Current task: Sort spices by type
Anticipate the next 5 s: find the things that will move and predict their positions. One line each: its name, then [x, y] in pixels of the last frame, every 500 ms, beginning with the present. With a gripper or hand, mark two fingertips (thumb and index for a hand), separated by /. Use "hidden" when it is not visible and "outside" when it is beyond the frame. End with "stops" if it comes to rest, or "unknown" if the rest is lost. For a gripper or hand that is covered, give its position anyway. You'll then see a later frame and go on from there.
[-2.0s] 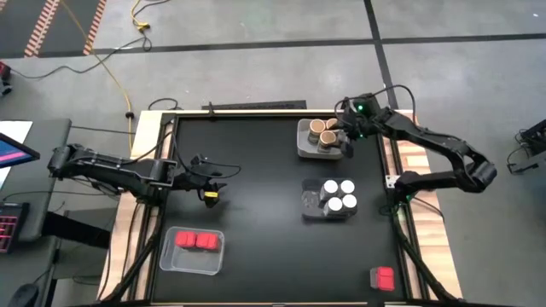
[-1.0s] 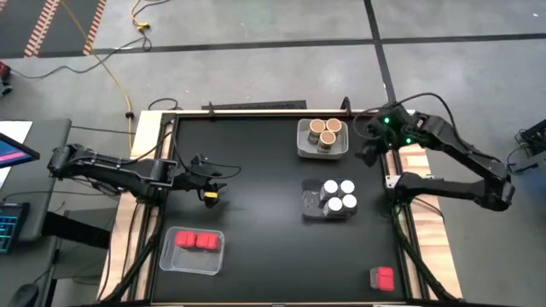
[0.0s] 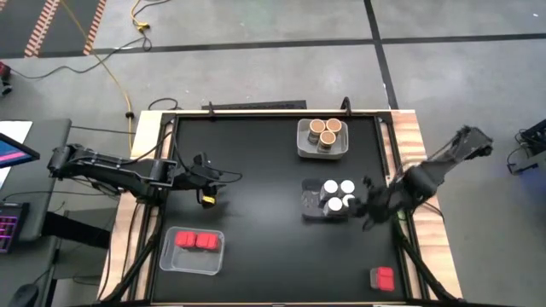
red-lidded spice container: [382, 278] [382, 278] [382, 278] [382, 278] [382, 278] [382, 278] [381, 279] [380, 279] [380, 279] hidden [297, 213]
robot's right gripper: [350, 208]/[364, 207] [353, 249]/[371, 249] [371, 273]/[391, 271] [378, 283]/[399, 281] [376, 284]/[396, 281] [374, 283]/[398, 280] [375, 282]/[401, 279] [370, 287]/[395, 284] [373, 286]/[389, 284] [342, 264]/[355, 260] [296, 225]/[306, 218]

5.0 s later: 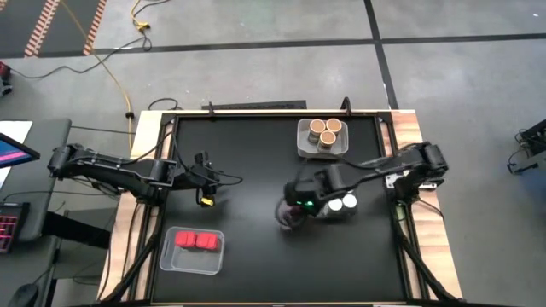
red-lidded spice container: [297, 213] [284, 205] [277, 203] stops
robot's left gripper: [225, 173]/[226, 183] [225, 173]/[226, 183] [225, 173]/[226, 183] [225, 173]/[226, 183] [225, 173]/[226, 183] [225, 173]/[226, 183] [225, 173]/[226, 183] [232, 178]/[233, 188] [238, 175]/[239, 184] [264, 177]/[266, 186] [277, 179]/[279, 189]
robot's right gripper: [296, 225]/[306, 218] [277, 207]/[286, 197] [276, 207]/[285, 197] [273, 206]/[282, 196] [281, 207]/[290, 197] [281, 208]/[292, 196] [278, 204]/[289, 189] [290, 188]/[299, 169] [329, 204]/[335, 186] [365, 191]/[367, 176] [370, 188]/[370, 173]

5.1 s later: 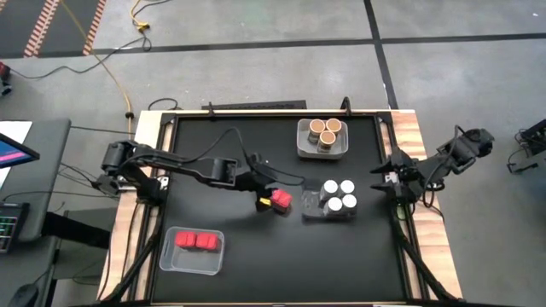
red-lidded spice container: [282, 201] [282, 201] [282, 201] [282, 202] [282, 202] [282, 203] [282, 203] [274, 200] [254, 195] [215, 231] [200, 252]
robot's left gripper: [277, 178]/[279, 189] [273, 168]/[281, 185] [285, 179]/[283, 199] [288, 184]/[283, 203] [291, 194]/[284, 212] [289, 195]/[281, 212] [287, 193]/[281, 207] [285, 193]/[282, 205] [258, 185]/[257, 198] [215, 224]/[213, 239] [198, 250]/[196, 266]

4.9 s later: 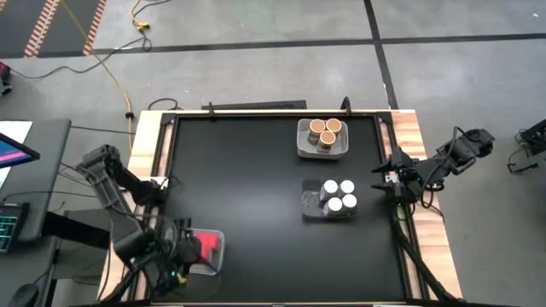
red-lidded spice container: [200, 250] [197, 259] [202, 261] stops
robot's left gripper: [199, 247]/[197, 262] [195, 256]/[192, 271] [201, 257]/[198, 271] [205, 259]/[202, 273] [205, 258]/[201, 273] [204, 260]/[201, 275] [204, 259]/[201, 275] [204, 257]/[201, 274] [202, 257]/[199, 275] [206, 249]/[199, 268] [240, 197]/[240, 216]

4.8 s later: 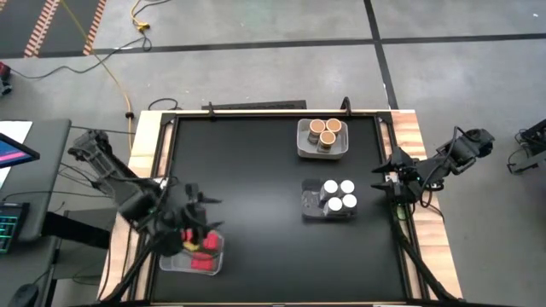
robot's left gripper: [221, 207]/[222, 225] [261, 184]/[260, 202] [250, 173]/[251, 188] [227, 168]/[229, 182] [218, 171]/[217, 186] [213, 169]/[213, 183] stops
robot's right gripper: [371, 187]/[371, 172] [371, 187]/[371, 172] [372, 187]/[372, 172] [372, 187]/[372, 172] [372, 187]/[372, 172] [371, 187]/[372, 172] [371, 187]/[372, 172] [358, 190]/[357, 173] [348, 185]/[348, 168] [344, 189]/[342, 173] [344, 195]/[341, 178]

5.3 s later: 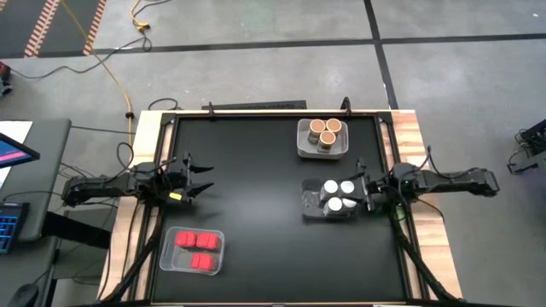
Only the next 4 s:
human hand: outside outside outside outside outside outside outside [1, 299]/[7, 286] [5, 304]/[18, 290]

